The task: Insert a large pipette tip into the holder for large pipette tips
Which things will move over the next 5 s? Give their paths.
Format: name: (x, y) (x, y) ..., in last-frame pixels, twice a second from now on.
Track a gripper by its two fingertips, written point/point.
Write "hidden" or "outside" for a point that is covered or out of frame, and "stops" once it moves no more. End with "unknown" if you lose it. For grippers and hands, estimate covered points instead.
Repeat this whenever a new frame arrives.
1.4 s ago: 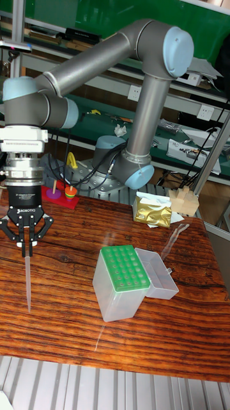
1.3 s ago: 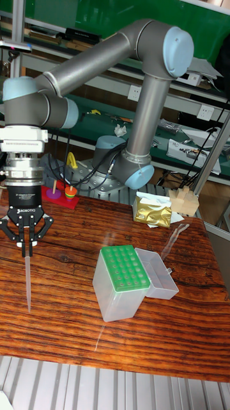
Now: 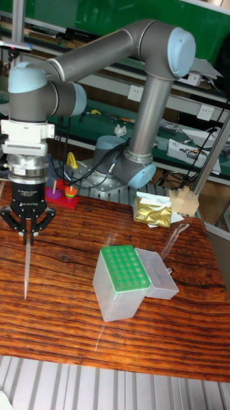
large translucent pipette tip: (27, 268) (25, 267) (22, 265) (17, 265) (10, 265) (6, 265) (4, 260) (6, 250) (12, 228) (16, 211) (16, 206)
black two-finger gripper: (25, 244)/(32, 245) (23, 242)/(30, 243) (21, 240)/(27, 240) (17, 239)/(24, 240) (11, 239)/(18, 240) (7, 239)/(14, 240) (6, 234)/(13, 235) (7, 223)/(14, 224) (13, 203)/(20, 204) (17, 185)/(24, 186) (15, 181)/(22, 182)

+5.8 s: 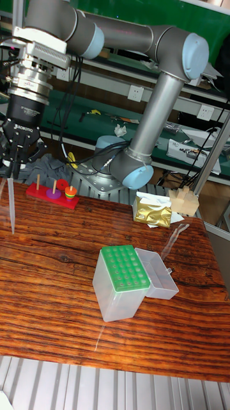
large translucent pipette tip: (11, 203) (23, 204) (35, 205) (59, 212) (78, 219) (80, 224) (81, 227) (80, 228) (79, 228) (79, 216) (79, 205)
black two-finger gripper: (8, 177)/(15, 178) (18, 179)/(25, 180) (28, 181)/(36, 182) (53, 186)/(60, 187) (72, 192)/(79, 193) (75, 197)/(82, 197) (77, 200)/(84, 201) (76, 201)/(84, 202) (76, 201)/(83, 202) (75, 188)/(83, 189) (74, 176)/(82, 177)

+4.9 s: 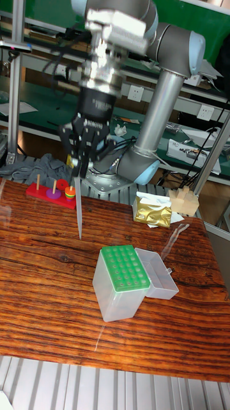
large translucent pipette tip: (79, 205) (80, 202) (82, 199) (84, 196) (86, 197) (89, 199) (95, 201) (101, 204) (105, 208) (109, 212) (102, 211)
black two-finger gripper: (74, 176)/(82, 177) (76, 173)/(83, 175) (77, 171)/(85, 172) (79, 168)/(86, 168) (80, 168)/(88, 169) (81, 170)/(89, 170) (87, 172)/(95, 172) (94, 174)/(101, 175) (100, 178)/(107, 179) (105, 182)/(112, 183) (99, 181)/(105, 182)

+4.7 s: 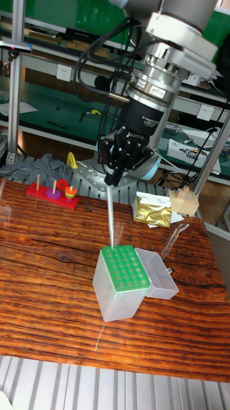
large translucent pipette tip: (111, 214) (96, 209) (88, 202) (85, 196) (85, 193) (88, 199) (93, 204) (101, 205) (110, 207) (114, 205) (112, 200)
black two-finger gripper: (108, 183)/(115, 184) (93, 179)/(99, 180) (87, 172)/(92, 173) (86, 167)/(91, 169) (86, 165)/(90, 167) (88, 171)/(92, 172) (90, 175)/(94, 176) (99, 176)/(103, 177) (108, 177)/(112, 178) (113, 177)/(117, 178) (113, 173)/(117, 174)

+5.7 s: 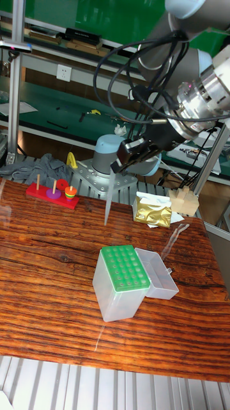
large translucent pipette tip: (110, 193) (111, 195) (111, 197) (110, 200) (107, 203) (102, 211) (97, 219) (99, 229) (101, 234) (102, 236) (99, 237)
black two-finger gripper: (113, 169)/(116, 170) (114, 171)/(117, 172) (116, 173)/(119, 174) (115, 176)/(118, 177) (112, 179)/(115, 180) (107, 186)/(109, 185) (101, 193)/(102, 191) (104, 204)/(103, 200) (107, 209)/(105, 204) (107, 211)/(105, 207) (104, 212)/(102, 207)

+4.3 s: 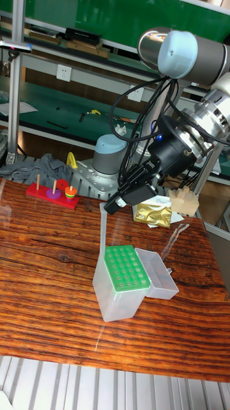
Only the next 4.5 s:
large translucent pipette tip: (103, 236) (100, 237) (98, 237) (96, 238) (103, 235) (111, 231) (116, 232) (123, 234) (130, 237) (132, 235)
black two-finger gripper: (109, 211)/(106, 206) (105, 211)/(103, 207) (102, 212)/(100, 207) (98, 212)/(96, 208) (106, 209)/(104, 204) (114, 205)/(112, 201) (120, 206)/(117, 202) (126, 210)/(123, 205) (132, 213)/(129, 208) (136, 211)/(133, 206)

